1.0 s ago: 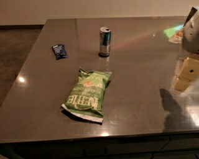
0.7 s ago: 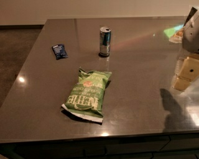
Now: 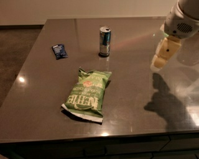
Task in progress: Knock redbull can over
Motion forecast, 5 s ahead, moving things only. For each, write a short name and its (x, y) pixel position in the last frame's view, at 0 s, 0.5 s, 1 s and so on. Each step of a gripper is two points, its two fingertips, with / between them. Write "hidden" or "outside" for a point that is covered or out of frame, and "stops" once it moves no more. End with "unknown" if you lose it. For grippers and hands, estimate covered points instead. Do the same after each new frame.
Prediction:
blue and silver Red Bull can: (105, 42) (105, 42) (105, 42) (105, 42) (105, 42) (105, 42) (105, 42) (105, 39) (105, 36) (105, 39) (106, 43)
robot gripper: (154, 70)/(162, 29) (138, 60)/(150, 25) (123, 51)/(138, 22) (112, 47)/(129, 22) (105, 44)/(120, 25) (101, 43)/(112, 28) (96, 42)/(105, 31) (96, 37)/(103, 29) (97, 33)/(100, 27) (96, 37)/(99, 31) (97, 45)/(99, 38)

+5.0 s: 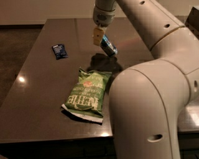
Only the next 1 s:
blue and silver Red Bull can: (106, 43) (104, 47) (105, 49)
robot gripper: (97, 45)/(99, 38) (95, 49)/(97, 43) (94, 53)/(96, 46)

